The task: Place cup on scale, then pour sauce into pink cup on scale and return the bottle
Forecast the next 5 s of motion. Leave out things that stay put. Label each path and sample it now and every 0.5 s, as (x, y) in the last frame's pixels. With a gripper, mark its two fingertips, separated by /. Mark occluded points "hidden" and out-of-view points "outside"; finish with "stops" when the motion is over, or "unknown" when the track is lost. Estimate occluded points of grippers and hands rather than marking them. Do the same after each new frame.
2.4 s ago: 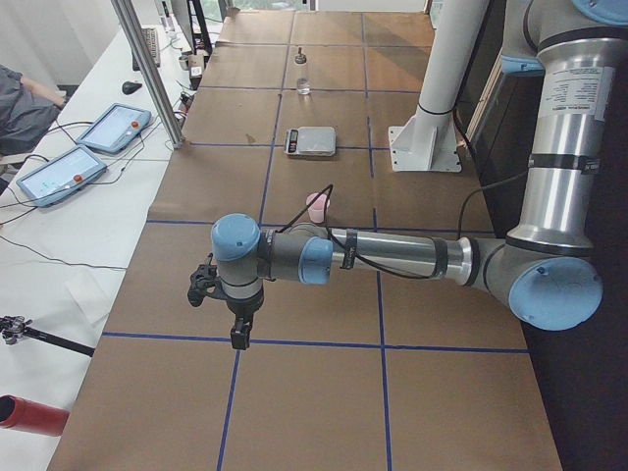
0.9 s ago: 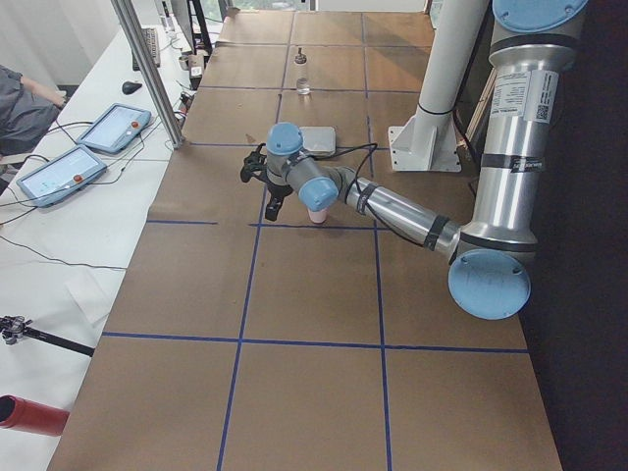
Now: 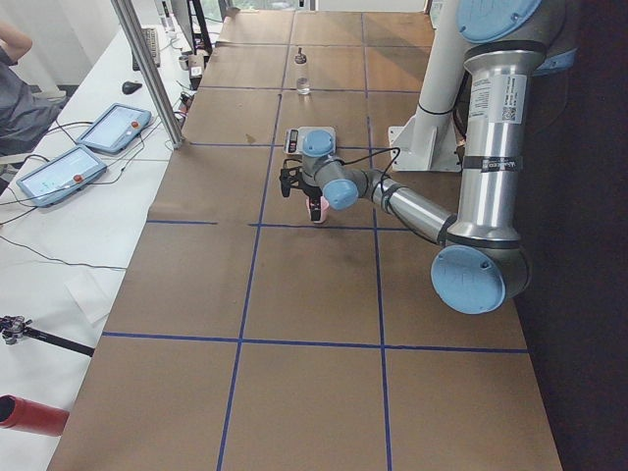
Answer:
pink cup: (317, 208) (317, 208) (317, 208) (311, 179) (304, 150) (300, 126) (305, 127) (309, 128) stops
robot's left gripper: (313, 219)/(311, 197) (322, 223)/(319, 201) (324, 221)/(322, 208) (318, 203)/(317, 202) (304, 146)/(304, 145) (311, 122)/(310, 121) (316, 130)/(315, 129) (322, 131)/(319, 126) (321, 119)/(311, 102) (294, 117)/(286, 97) (266, 140)/(264, 118)
robot's right gripper: (302, 5)/outside (302, 6)/outside (302, 6)/outside (301, 6)/outside (301, 6)/outside (301, 6)/outside (301, 7)/outside (301, 7)/outside (299, 3)/outside (301, 8)/(303, 2) (312, 28)/(315, 21)

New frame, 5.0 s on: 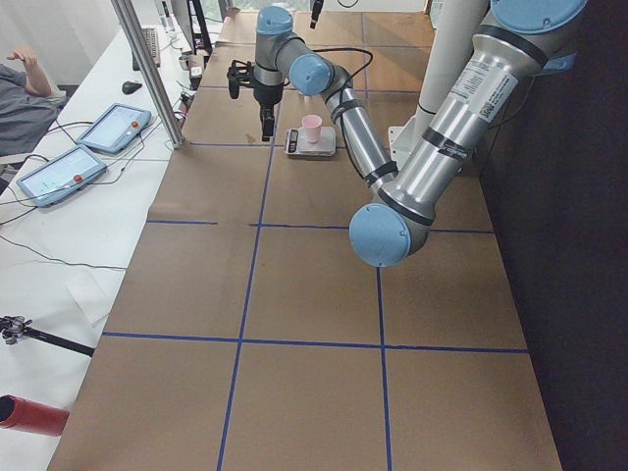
clear glass sauce bottle: hidden hidden (302, 75) (302, 75) (302, 75) (301, 74) (299, 74) (295, 70) (291, 64) (294, 66) (297, 68)
robot's left gripper: (268, 139)/(266, 117) (242, 169)/(248, 147) (237, 181)/(246, 160) (236, 184)/(244, 162) (235, 184)/(243, 162) (235, 183)/(243, 161) (235, 184)/(243, 162) (232, 199)/(245, 178) (233, 255)/(250, 232) (239, 285)/(254, 258) (240, 287)/(254, 258)
robot's right gripper: (312, 26)/(314, 19) (316, 53)/(318, 45) (310, 73)/(312, 62) (305, 83)/(307, 71) (303, 84)/(305, 71) (300, 82)/(302, 69) (294, 80)/(295, 71) (289, 75)/(287, 64) (283, 72)/(279, 59) (282, 73)/(278, 58) (293, 81)/(289, 66)

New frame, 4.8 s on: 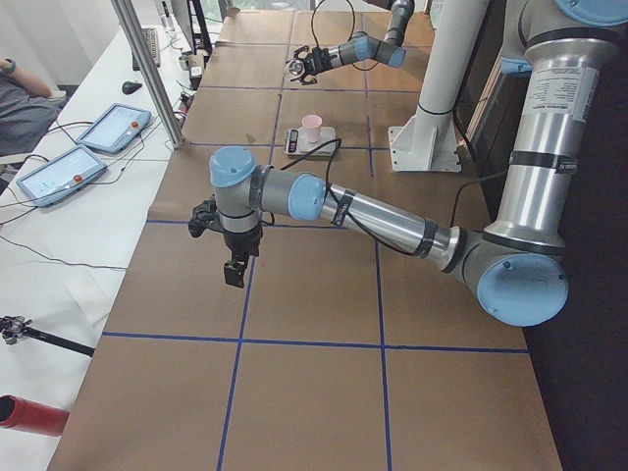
clear glass sauce bottle: (295, 67) (299, 72) (302, 76) (302, 77) (300, 77) (299, 77) (300, 77) (301, 80) stops
robot's left gripper: (240, 285)/(254, 257) (244, 301)/(259, 272) (245, 317)/(262, 288) (245, 323)/(262, 293) (244, 326)/(261, 296) (243, 326)/(260, 295) stops
robot's right gripper: (289, 79)/(285, 63) (298, 85)/(294, 69) (298, 82)/(295, 67) (295, 78)/(293, 65) (294, 77)/(292, 67) (293, 75)/(291, 66) (295, 76)/(293, 66) (296, 82)/(294, 70) (297, 89)/(294, 74) stops

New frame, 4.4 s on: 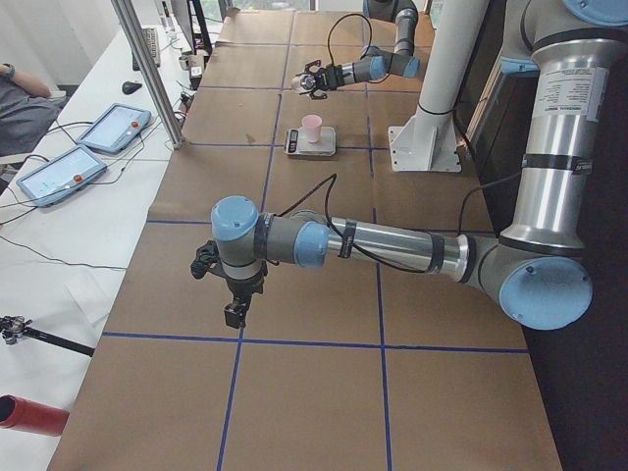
robot's left gripper: (242, 324)/(259, 293) (241, 323)/(258, 292) (239, 315)/(256, 285) stops
robot's right gripper: (299, 93)/(296, 77) (300, 93)/(297, 79) (298, 80)/(298, 71) (303, 79)/(302, 72) (304, 80)/(303, 72) (304, 79)/(303, 71) (304, 80)/(303, 71) (305, 81)/(304, 70) (307, 81)/(306, 69) (320, 84)/(317, 72) (335, 74)/(332, 61)

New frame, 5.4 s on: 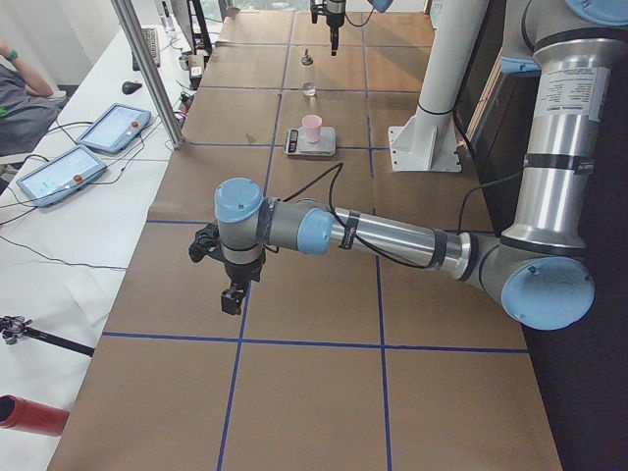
robot's left gripper: (237, 311)/(255, 281) (237, 304)/(255, 275) (239, 307)/(257, 278) (249, 321)/(266, 290) (255, 330)/(271, 299) (262, 339)/(277, 307) (266, 349)/(280, 315) (269, 357)/(280, 322) (269, 349)/(274, 313) (263, 341)/(269, 306) (260, 339)/(267, 304)
robot's right gripper: (334, 55)/(333, 43) (322, 25)/(318, 15) (312, 6)/outside (310, 10)/(306, 2) (309, 5)/outside stops

